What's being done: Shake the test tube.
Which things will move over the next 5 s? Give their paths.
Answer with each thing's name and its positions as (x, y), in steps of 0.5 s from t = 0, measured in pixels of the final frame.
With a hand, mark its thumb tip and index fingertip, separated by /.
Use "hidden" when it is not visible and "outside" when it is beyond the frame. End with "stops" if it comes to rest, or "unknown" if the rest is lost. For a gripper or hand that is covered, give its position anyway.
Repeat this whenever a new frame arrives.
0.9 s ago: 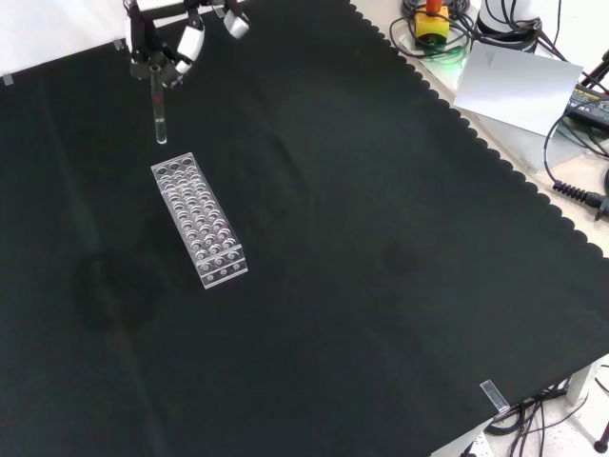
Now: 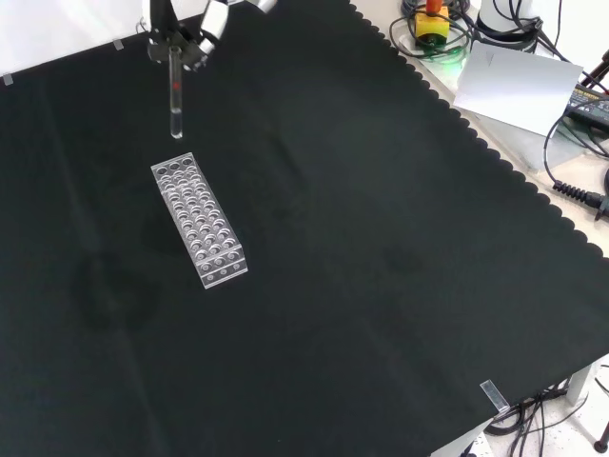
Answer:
clear test tube with red mark: (176, 92) (190, 110) (181, 75) (172, 42) (170, 11) (171, 28) (190, 56) (213, 84) (206, 71) (179, 31) (181, 38)
black and white robot hand: (163, 53)/(187, 56) (177, 70)/(203, 72) (169, 38)/(193, 41) (160, 8)/(182, 13) (157, 0)/(179, 2) (159, 0)/(180, 5) (178, 20)/(202, 25) (202, 46)/(227, 49) (194, 35)/(219, 38) (167, 0)/(187, 4) (168, 4)/(190, 9)

